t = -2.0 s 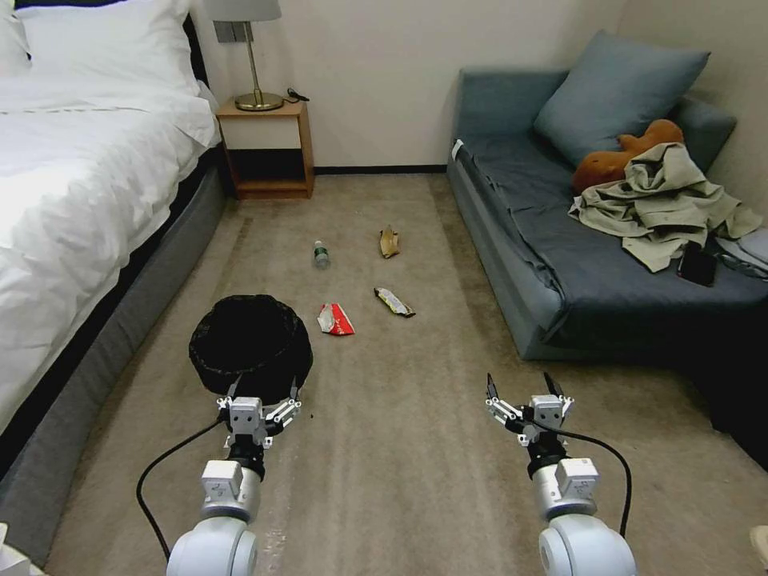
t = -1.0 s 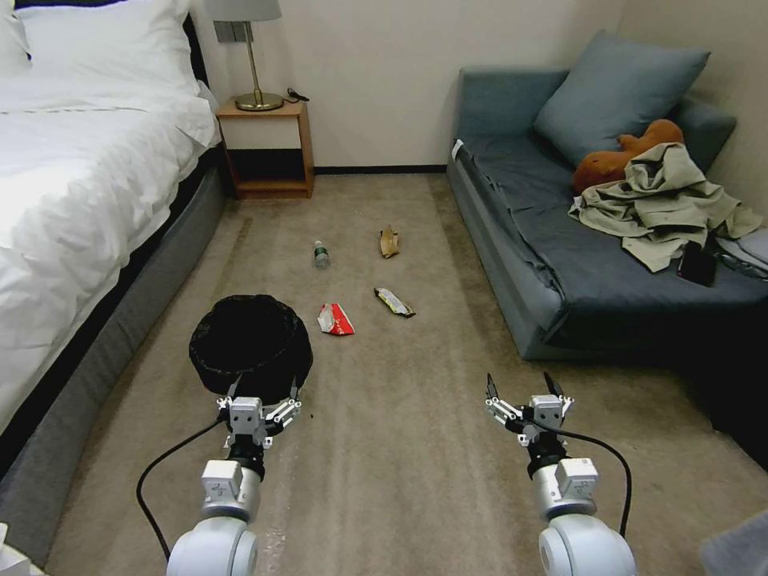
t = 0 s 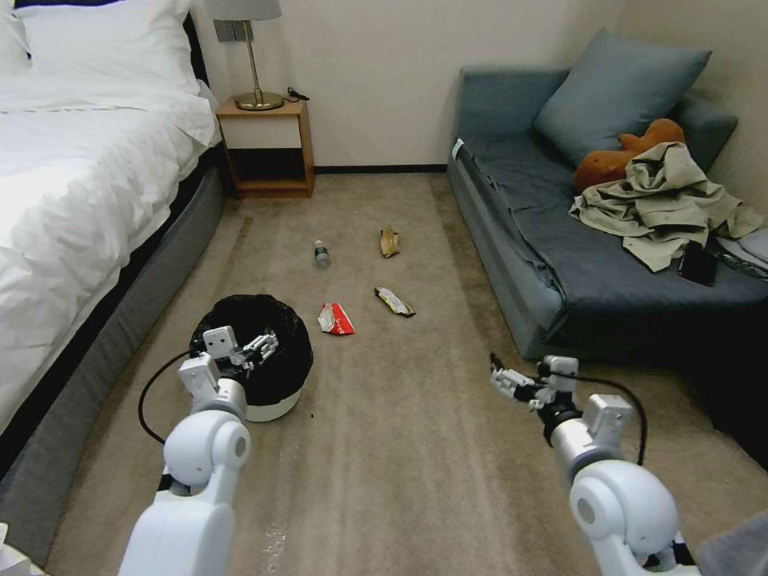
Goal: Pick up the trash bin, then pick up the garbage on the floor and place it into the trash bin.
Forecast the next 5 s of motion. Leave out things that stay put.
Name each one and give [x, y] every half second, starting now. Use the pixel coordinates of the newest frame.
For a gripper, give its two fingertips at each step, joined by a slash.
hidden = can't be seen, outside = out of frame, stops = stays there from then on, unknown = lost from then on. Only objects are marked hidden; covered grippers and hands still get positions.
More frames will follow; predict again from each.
trash bin with black liner: [252, 355] [252, 355] [252, 355] [252, 355] [251, 356] [250, 356] [249, 356] [247, 356] [232, 350] [215, 340] [210, 340]
robot's left gripper: [221, 341]/[269, 327] [191, 351]/[238, 334] [162, 352]/[208, 332] [151, 360]/[196, 341] [172, 356]/[215, 340] [179, 359]/[208, 347] [197, 358]/[203, 355] [202, 355]/[204, 354] [183, 339]/[184, 338] [156, 327]/[158, 327] [151, 329]/[153, 328]
robot's right gripper: [547, 362]/[495, 358] [541, 383]/[491, 379] [527, 390]/[478, 387] [522, 392]/[473, 390] [518, 399]/[470, 398] [510, 402]/[461, 401] [488, 403]/[439, 402] [491, 409]/[442, 407] [491, 411]/[443, 408] [487, 402]/[439, 402] [481, 399]/[434, 401]

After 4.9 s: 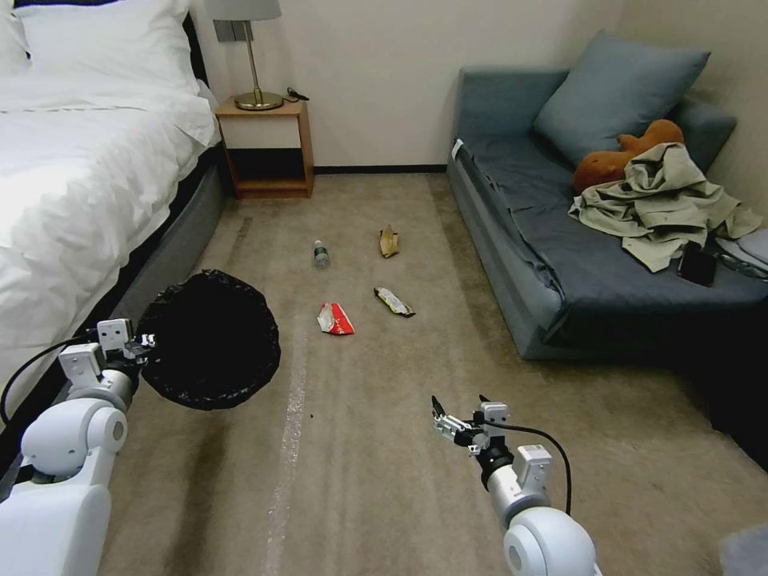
trash bin with black liner: [209, 340] [213, 342] [219, 348] [222, 352] [221, 353] [219, 354] stops
red and white wrapper: [336, 319] [336, 320] [335, 324] [333, 335] [333, 348] [334, 366] [334, 386] [336, 407] [342, 433] [344, 461] [352, 496]
yellow and silver wrapper: [394, 302] [394, 303] [395, 306] [394, 316] [396, 328] [400, 344] [404, 362] [409, 380] [418, 402] [424, 426] [434, 455]
robot's left gripper: [150, 328]/[151, 328] [156, 330]/[158, 330] [160, 336]/[162, 336] [167, 342]/[169, 342] [164, 342]/[165, 342] [161, 343]/[162, 343] [161, 346]/[162, 346] stops
robot's right gripper: [483, 400]/[435, 401] [481, 401]/[434, 403] [479, 403]/[432, 406] [479, 405]/[432, 408] [475, 407]/[429, 411] [472, 408]/[426, 413] [471, 411]/[425, 416] [469, 414]/[423, 420] [466, 417]/[421, 423] [464, 419]/[419, 425] [463, 422]/[418, 428]

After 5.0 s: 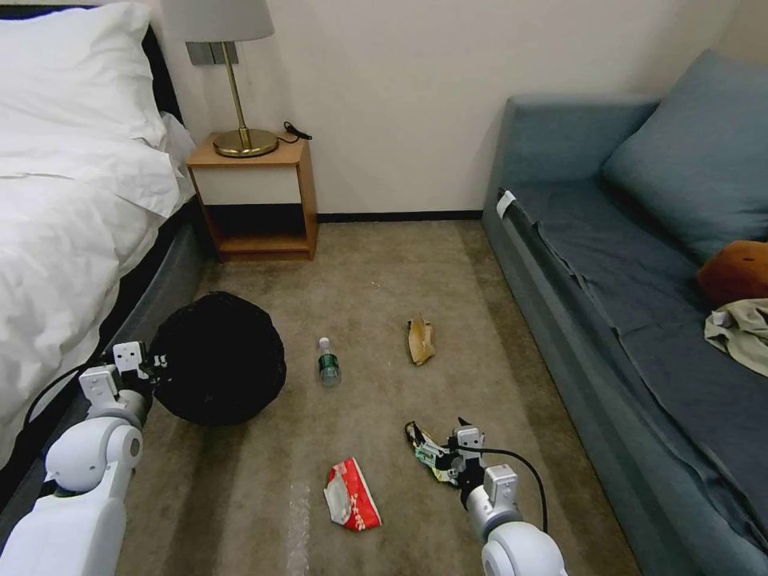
trash bin with black liner: [217, 359] [216, 361] [219, 368] [225, 379] [229, 388] [227, 393] [226, 400] [229, 400] [228, 401] [230, 403] [236, 406]
red and white wrapper: [352, 496] [352, 513] [353, 520] [353, 520] [353, 520] [353, 520] [353, 520] [354, 519] [362, 513] [378, 484] [384, 386]
yellow and silver wrapper: [434, 455] [440, 470] [442, 476] stops
robot's left gripper: [161, 349]/[163, 349] [159, 350]/[161, 349] [161, 355]/[162, 355] [168, 367]/[169, 367] [175, 373]/[176, 372] [171, 378]/[173, 378] [171, 385]/[173, 385] [174, 388]/[176, 387] [173, 389]/[174, 389] [176, 390]/[178, 390] [182, 394]/[184, 394]
robot's right gripper: [463, 422]/[418, 428] [456, 420]/[412, 427] [428, 421]/[388, 430] [418, 441]/[382, 456] [396, 466]/[361, 487] [382, 486]/[349, 512] [363, 498]/[331, 530] [373, 510]/[345, 540] [372, 522]/[362, 533] [381, 515]/[381, 515] [392, 406]/[392, 406]

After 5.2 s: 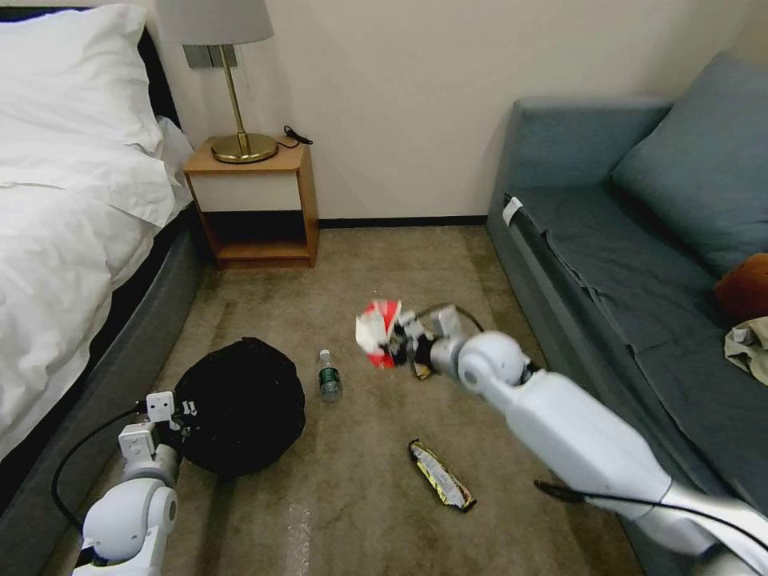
trash bin with black liner: [239, 407] [245, 406] [251, 403] [258, 391] stops
red and white wrapper: [382, 334] [302, 352] [241, 368] [254, 378] [254, 391] [253, 404] stops
robot's left gripper: [188, 395]/[190, 394] [205, 389]/[206, 389] [203, 384]/[205, 383] stops
robot's right gripper: [382, 343]/[382, 343] [283, 326]/[283, 326] [246, 383]/[246, 383] [264, 388]/[264, 388] [276, 385]/[260, 398] [312, 366]/[278, 394] [402, 381]/[373, 408] [433, 428]/[406, 456] [443, 456]/[417, 485] [447, 463]/[421, 491] [440, 472]/[427, 485]

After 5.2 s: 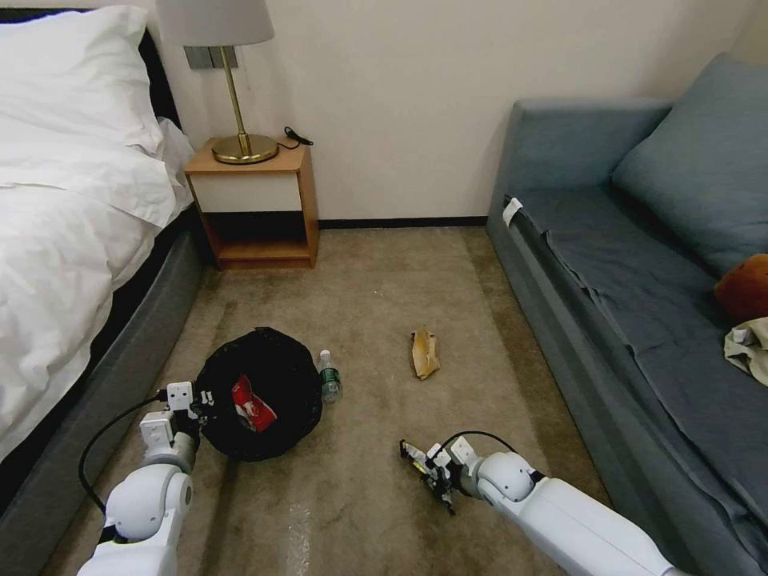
trash bin with black liner: [258, 394] [258, 394] [258, 395] [262, 392] [260, 389] [258, 386] [258, 385] [242, 377] [220, 378] [205, 381] [207, 382]
red and white wrapper: [252, 404] [253, 404] [254, 403] [257, 402] [255, 400] [255, 398] [256, 395] [242, 388] [221, 387] [208, 388] [209, 388]
yellow and silver wrapper: [428, 475] [420, 430] [399, 385] [299, 341] [275, 357] [257, 378] [258, 409] [242, 403] [222, 405] [208, 407] [209, 408]
robot's left gripper: [206, 382]/[207, 382] [205, 384]/[206, 384] [208, 384]/[209, 384] [214, 380]/[215, 380] [207, 379]/[208, 379] [206, 373]/[207, 373] [207, 374]/[208, 374] [190, 368]/[191, 368] [164, 371]/[165, 370] [146, 370]/[147, 369] [146, 367]/[147, 367]
robot's right gripper: [436, 478]/[430, 484] [439, 452]/[439, 452] [405, 386]/[405, 386] [307, 350]/[307, 351] [259, 372]/[259, 372] [267, 367]/[249, 384] [283, 343]/[248, 372] [358, 301]/[320, 315] [427, 309]/[389, 314] [444, 349]/[406, 352] [456, 366]/[417, 368]

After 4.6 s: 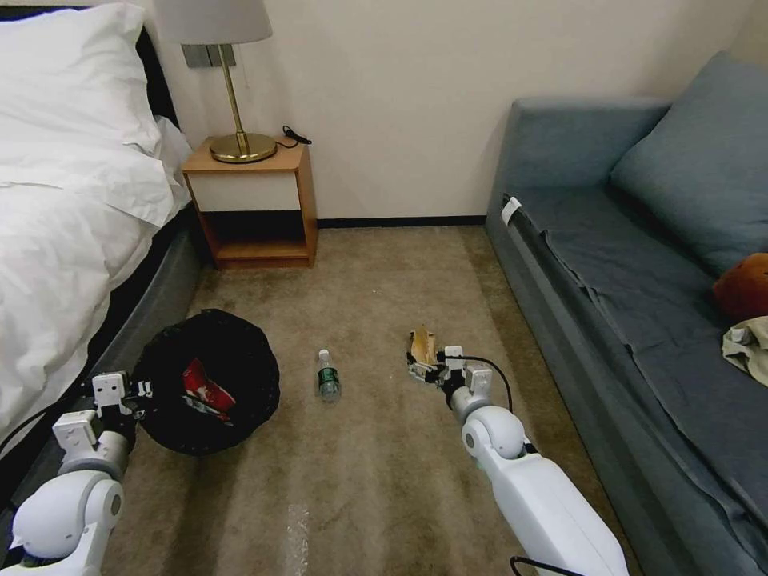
trash bin with black liner: [205, 382] [208, 382] [203, 379] [196, 383] [195, 386] [199, 388] [202, 390] [205, 392] stops
yellow and silver wrapper: [208, 408] [210, 408] [206, 406] [200, 410] [200, 413] [203, 415] [205, 416] [207, 418] [207, 421] stops
robot's left gripper: [146, 370]/[147, 370] [146, 368]/[148, 368] [140, 367]/[142, 367] [132, 372]/[133, 372] [130, 376]/[131, 376] [134, 377]/[135, 377] [139, 378]/[140, 378] [142, 381]/[143, 381] stops
robot's right gripper: [447, 352]/[409, 354] [457, 367]/[418, 369] [463, 376]/[425, 378] [464, 382]/[425, 385] [465, 386]/[426, 389] [463, 389]/[424, 393] [463, 388]/[424, 392] [460, 390]/[422, 394] [453, 390]/[415, 396] [447, 384]/[411, 394] [434, 408]/[398, 418]

